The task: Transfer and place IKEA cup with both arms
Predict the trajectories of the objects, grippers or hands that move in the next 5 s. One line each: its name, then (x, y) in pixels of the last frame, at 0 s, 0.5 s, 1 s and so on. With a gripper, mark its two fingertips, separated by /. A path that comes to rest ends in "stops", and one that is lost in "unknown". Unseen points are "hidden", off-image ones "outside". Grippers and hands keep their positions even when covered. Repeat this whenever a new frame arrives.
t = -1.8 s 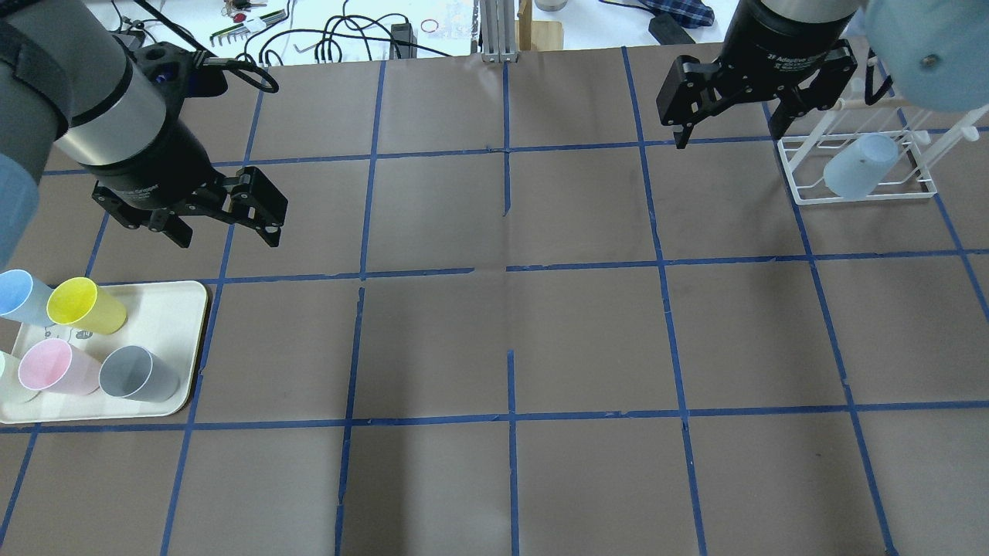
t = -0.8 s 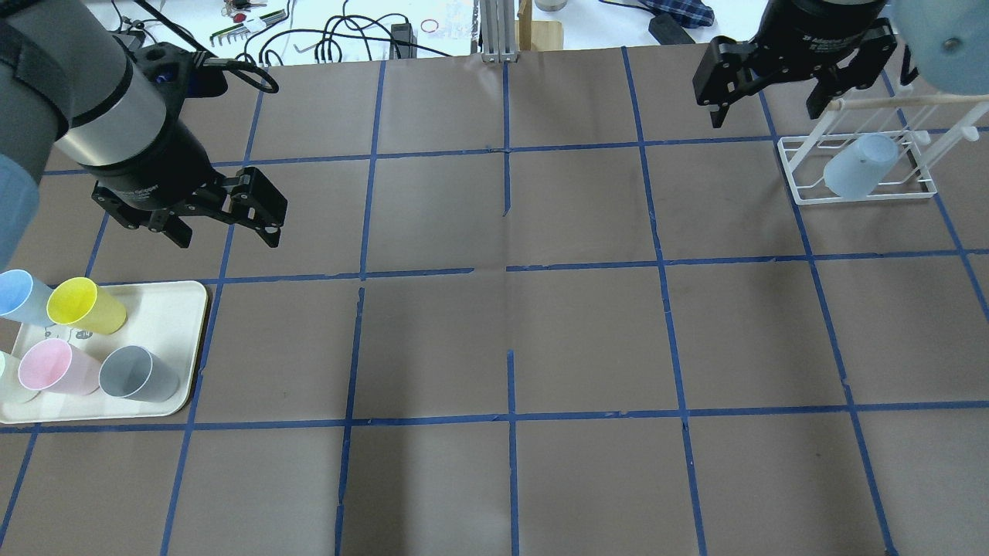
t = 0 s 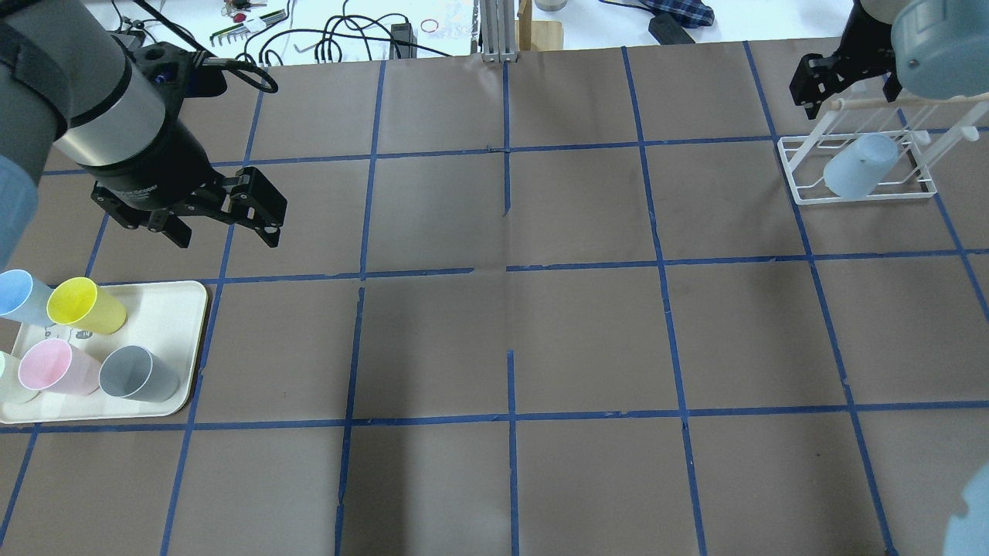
light blue plastic cup: (861, 165) (861, 165) (861, 165) (861, 165) (860, 165) (860, 164) (865, 159) (849, 159) (806, 174) (746, 185) (677, 173)
robot's left gripper: (192, 240)/(273, 239) (192, 239)/(273, 239) (191, 239)/(272, 239) (191, 240)/(271, 239) (191, 240)/(272, 239) (191, 240)/(271, 239) (185, 240)/(265, 239) (181, 235)/(262, 233) (180, 229)/(261, 228) (180, 234)/(261, 234) (277, 229)/(344, 212)
robot's right gripper: (815, 110)/(888, 94) (833, 125)/(896, 109) (838, 138)/(896, 124) (844, 153)/(900, 140) (840, 158)/(896, 146) (842, 159)/(887, 149) (844, 151)/(885, 143) (868, 127)/(916, 116) (815, 144)/(859, 141) (727, 165)/(761, 188) (672, 137)/(693, 189)

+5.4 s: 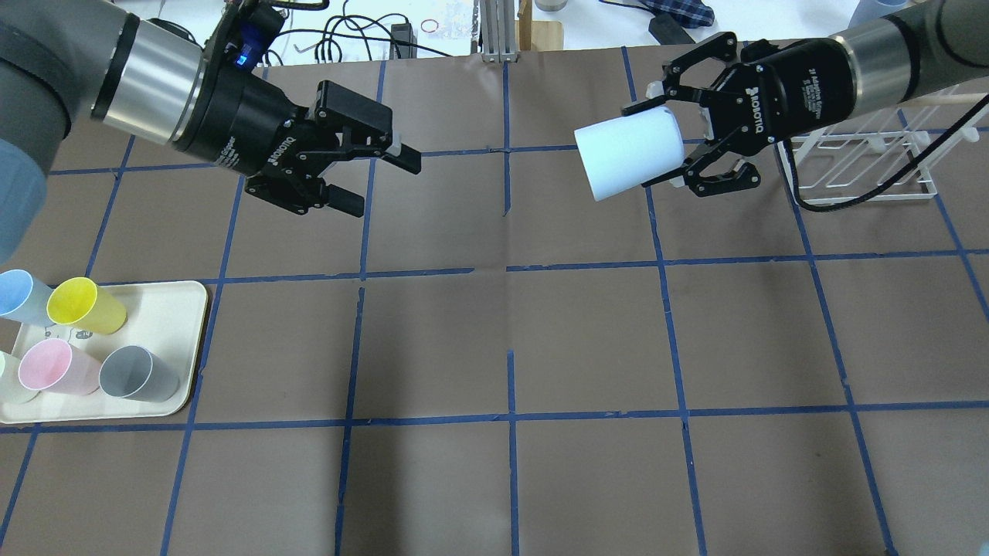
light blue plastic cup: (629, 151) (566, 146) (514, 144) (488, 149) (474, 154) (468, 156) (467, 155) (466, 154) (461, 163) (403, 187) (322, 216)
robot's left gripper: (368, 206)/(420, 165) (418, 179)/(433, 102) (417, 135)/(402, 41) (437, 146)/(421, 53) (444, 158)/(426, 66) (449, 160)/(433, 78) (456, 148)/(449, 105) (457, 141)/(455, 126) (453, 138)/(452, 134) (422, 159)/(422, 155) (338, 186)/(339, 183)
robot's right gripper: (619, 116)/(635, 178) (552, 108)/(568, 174) (507, 106)/(524, 174) (485, 110)/(503, 178) (469, 115)/(488, 183) (464, 117)/(483, 185) (463, 117)/(483, 185) (466, 83)/(487, 178) (476, 65)/(496, 162) (547, 109)/(580, 187) (633, 193)/(696, 224)

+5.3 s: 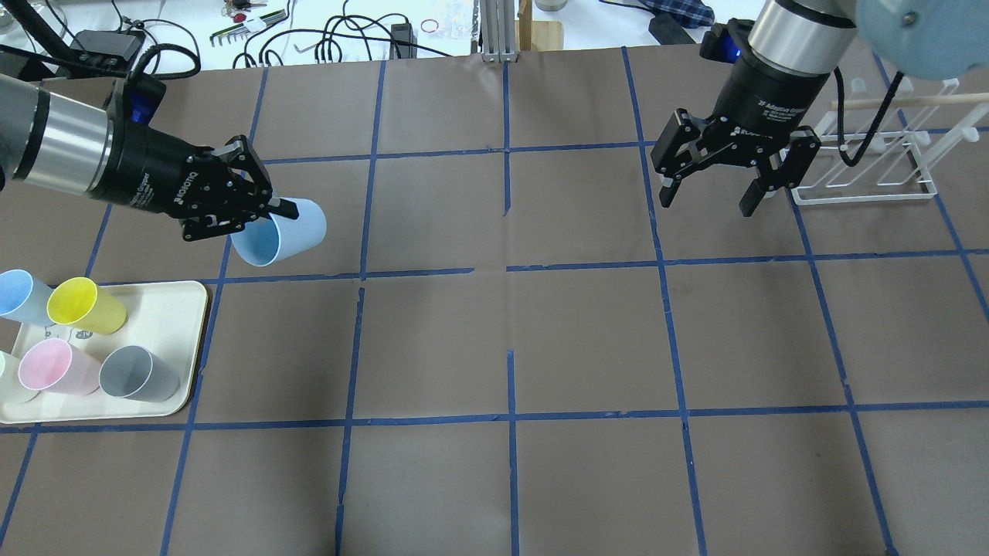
light blue plastic cup: (280, 232) (192, 274) (139, 279) (119, 273) (124, 282) (128, 295) (135, 300) (145, 303) (158, 305) stops
robot's left gripper: (294, 215)/(296, 213) (215, 269)/(217, 268) (154, 285)/(157, 285) (136, 274)/(138, 274) (138, 283)/(141, 284) (143, 295)/(145, 296) (148, 300)/(150, 301) (152, 304)/(155, 304) (139, 301)/(166, 305) (102, 252)/(156, 256) (138, 199)/(207, 202)
robot's right gripper: (665, 200)/(738, 209) (655, 157)/(732, 147) (654, 138)/(732, 133) (669, 147)/(750, 142) stops

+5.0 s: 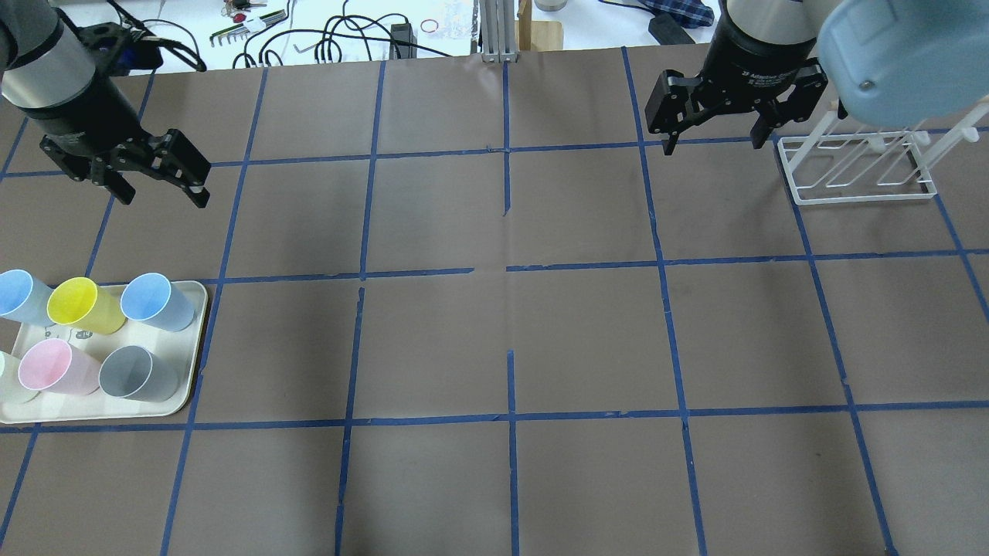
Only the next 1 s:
robot's left gripper: (135, 199)/(204, 202) (193, 233)/(274, 242) (210, 273)/(291, 286)

